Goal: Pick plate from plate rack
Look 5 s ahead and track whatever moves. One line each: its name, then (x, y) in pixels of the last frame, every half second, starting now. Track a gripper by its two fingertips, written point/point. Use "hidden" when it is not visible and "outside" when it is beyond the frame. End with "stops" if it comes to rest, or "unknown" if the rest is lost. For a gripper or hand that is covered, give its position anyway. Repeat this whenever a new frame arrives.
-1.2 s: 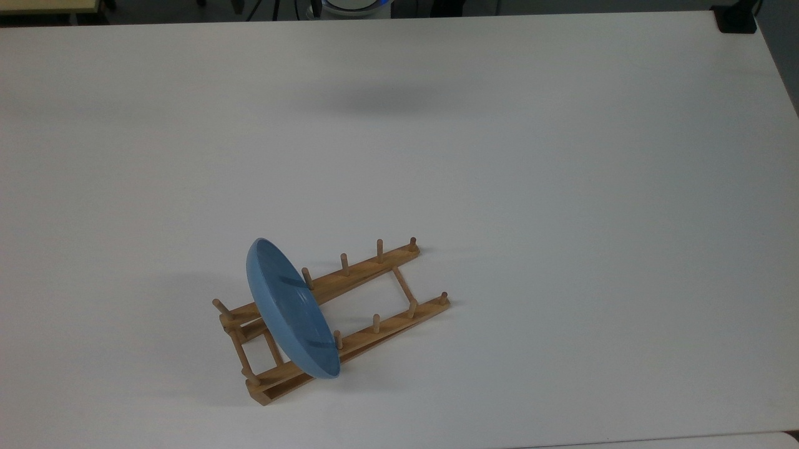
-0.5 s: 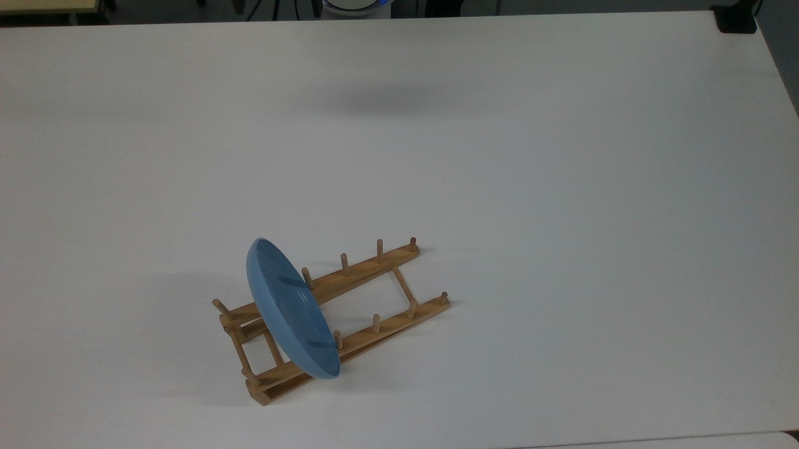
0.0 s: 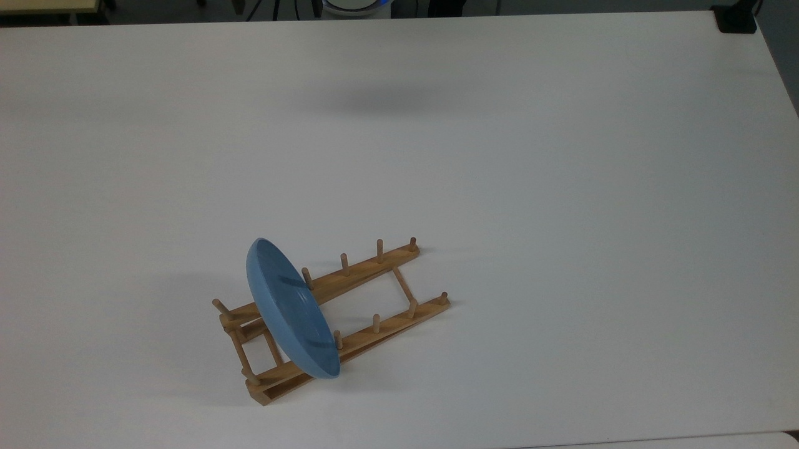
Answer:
blue plate: (293, 308) (293, 308) (293, 308) (293, 308) (293, 308) (294, 308) (292, 308) (279, 278) (277, 178) (287, 98) (289, 98)
gripper: (245, 14)/(316, 17) (245, 21)/(316, 18) (210, 68)/(283, 71) (186, 168)/(260, 178) (210, 232)/(273, 243) (237, 254)/(277, 262) (249, 263)/(261, 266) (217, 246)/(227, 248) (224, 150)/(230, 152) (217, 75)/(222, 74) (234, 114)/(238, 113)

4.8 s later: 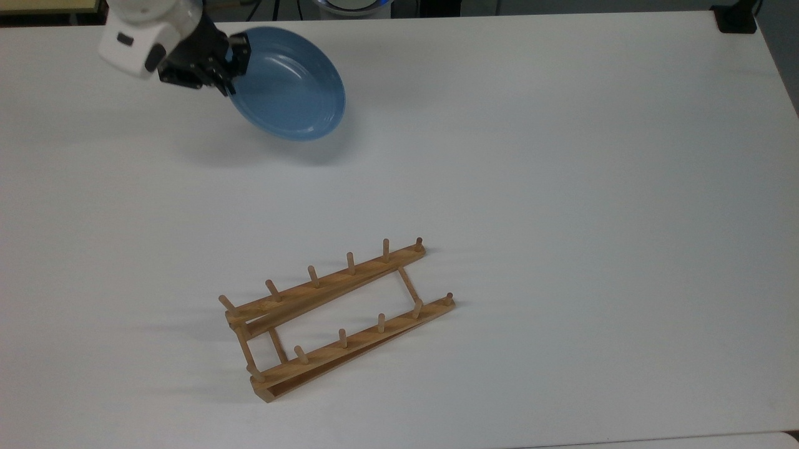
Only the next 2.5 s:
blue plate: (286, 84) (295, 122) (298, 135) stops
gripper: (230, 95)/(234, 93) (241, 139)/(245, 138) (230, 147)/(255, 142) (206, 94)/(267, 96) (246, 5)/(312, 14) (259, 9)/(329, 15)

